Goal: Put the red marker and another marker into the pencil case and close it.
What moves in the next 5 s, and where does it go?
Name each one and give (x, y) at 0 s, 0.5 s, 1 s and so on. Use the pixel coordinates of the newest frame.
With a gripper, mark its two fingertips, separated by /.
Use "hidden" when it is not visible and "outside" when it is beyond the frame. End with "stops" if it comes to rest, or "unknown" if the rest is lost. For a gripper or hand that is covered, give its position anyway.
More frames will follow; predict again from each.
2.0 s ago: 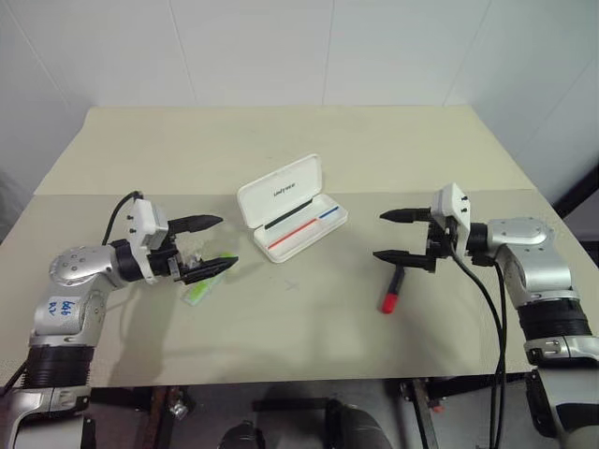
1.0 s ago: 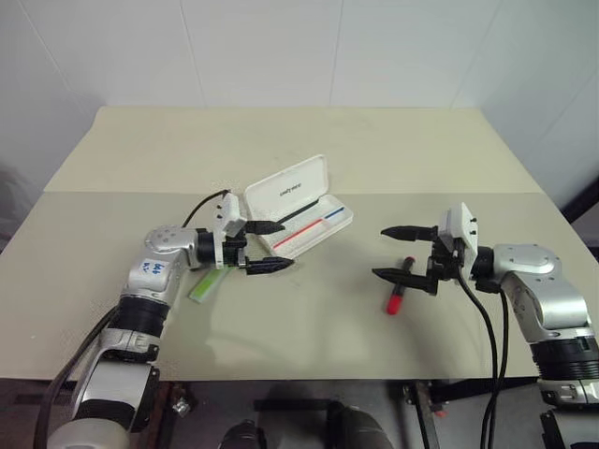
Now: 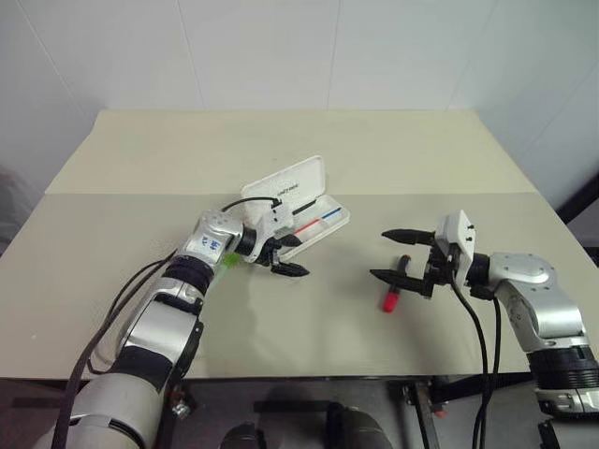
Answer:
white pencil case: (295, 210) (291, 212) (287, 215) (301, 233) (299, 259) (299, 268) stops
black marker with red cap: (397, 284) (397, 284) (397, 284) (397, 284) (397, 284) (397, 284) (397, 284) (397, 283) (398, 277) (399, 270) (403, 235)
left gripper: (302, 243)/(310, 273) (286, 248)/(291, 264) (270, 254)/(272, 261) (279, 280)/(281, 287) (278, 300)/(279, 313) (283, 294)/(282, 323) (287, 274)/(291, 323) (268, 238)/(285, 284) (240, 247)/(253, 293) (211, 256)/(221, 302) (198, 256)/(210, 301)
right gripper: (381, 234)/(369, 271) (385, 228)/(373, 265) (389, 223)/(378, 259) (401, 224)/(390, 259) (410, 228)/(400, 263) (411, 232)/(402, 270) (411, 244)/(397, 279) (415, 256)/(389, 281) (410, 261)/(390, 277) (404, 265)/(391, 274) (406, 234)/(394, 239)

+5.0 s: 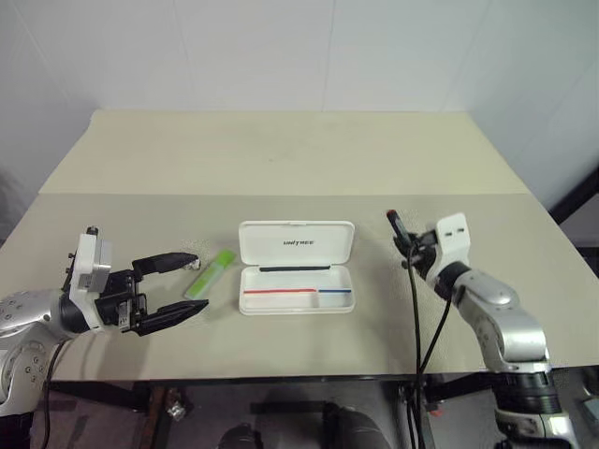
black marker with red cap: (403, 235) (340, 178) (280, 268) (269, 283) (281, 279) (285, 273) (285, 273) (285, 273) (286, 273) stops
left gripper: (198, 256)/(210, 301) (199, 256)/(211, 301) (199, 263)/(209, 309) (197, 268)/(209, 315) (185, 268)/(197, 316) (182, 264)/(197, 309) (166, 257)/(201, 279) (180, 275)/(215, 289) (183, 276)/(215, 290) (195, 271)/(222, 285) (200, 274)/(216, 282)
right gripper: (406, 234)/(394, 239) (343, 174)/(329, 187) (277, 261)/(275, 276) (256, 270)/(264, 289) (271, 261)/(269, 282) (267, 256)/(271, 303) (314, 242)/(315, 289) (334, 234)/(332, 276) (365, 233)/(360, 273) (364, 228)/(358, 269) (366, 224)/(359, 266)

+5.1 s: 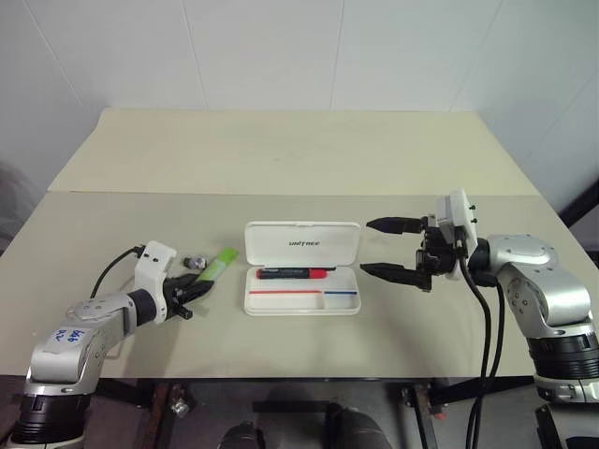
green highlighter: (212, 272) (211, 239) (258, 254) (287, 291) (290, 300) stops
left gripper: (200, 275)/(214, 282) (197, 240)/(212, 251) (242, 250)/(248, 270) (274, 281)/(277, 300) (278, 290)/(281, 309) (276, 289)/(279, 308) (279, 281)/(280, 316) (244, 278)/(249, 317) (179, 276)/(192, 311) (160, 266)/(172, 299) (173, 259)/(183, 290)
right gripper: (366, 224)/(359, 266) (374, 224)/(369, 267) (382, 219)/(379, 263) (383, 231)/(378, 274) (390, 245)/(387, 290) (391, 243)/(387, 288) (392, 241)/(387, 286) (384, 237)/(381, 282) (371, 234)/(371, 278) stops

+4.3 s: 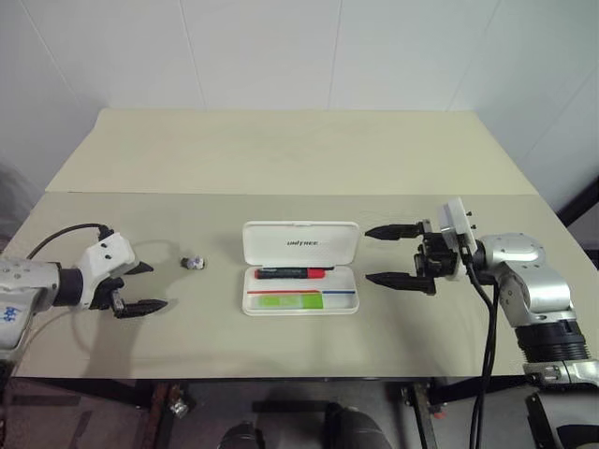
small purple and white eraser: (191, 264) (191, 264) (191, 264) (191, 262) (193, 253) (197, 254) (224, 214) (277, 204) (331, 246) (347, 275) (344, 284)
left gripper: (154, 269)/(168, 303) (167, 262)/(179, 294) (180, 254)/(189, 284) (188, 249)/(195, 274) (190, 248)/(195, 259) (195, 250)/(199, 261) (222, 210)/(226, 222) (274, 200)/(279, 214) (326, 241)/(329, 256) (341, 268)/(343, 282) (339, 277)/(341, 291)
right gripper: (364, 234)/(365, 276) (367, 235)/(366, 277) (369, 235)/(368, 278) (370, 236)/(369, 279) (370, 235)/(368, 278) (370, 234)/(368, 277) (371, 232)/(370, 274) (376, 231)/(375, 273) (390, 241)/(389, 284) (408, 245)/(408, 291) (409, 246)/(407, 292)

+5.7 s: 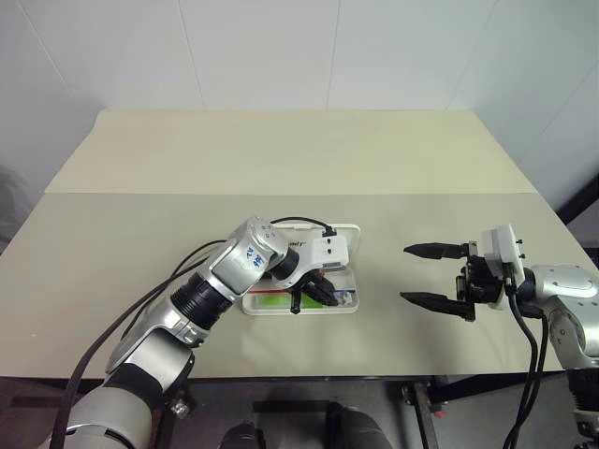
white pencil case: (299, 268) (299, 268) (299, 268) (299, 268) (299, 268) (299, 268) (300, 268) (302, 273) (301, 288) stops
left gripper: (335, 290)/(338, 304) (336, 281)/(338, 306) (341, 264)/(343, 303) (301, 236)/(304, 268) (256, 214)/(258, 230) (222, 196)/(223, 201) (233, 204)/(234, 209) (258, 229)/(259, 236) (278, 263)/(280, 268) (281, 273)/(282, 278) (280, 278)/(281, 286)
right gripper: (403, 250)/(400, 294) (402, 248)/(398, 292) (402, 245)/(398, 289) (400, 242)/(396, 286) (397, 239)/(393, 282) (394, 236)/(391, 278) (396, 228)/(395, 270) (413, 208)/(413, 249) (425, 196)/(424, 237) (418, 206)/(420, 248) (411, 213)/(414, 255)

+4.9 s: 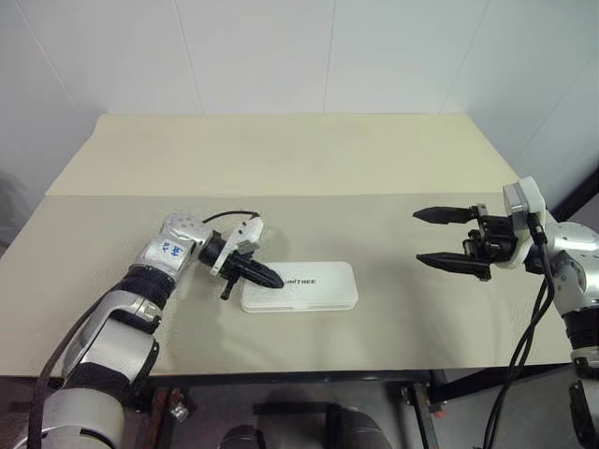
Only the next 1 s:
left gripper: (283, 282)/(284, 286) (268, 263)/(269, 284) (240, 230)/(241, 276)
right gripper: (413, 214)/(416, 256) (405, 210)/(406, 251) (407, 199)/(406, 238)

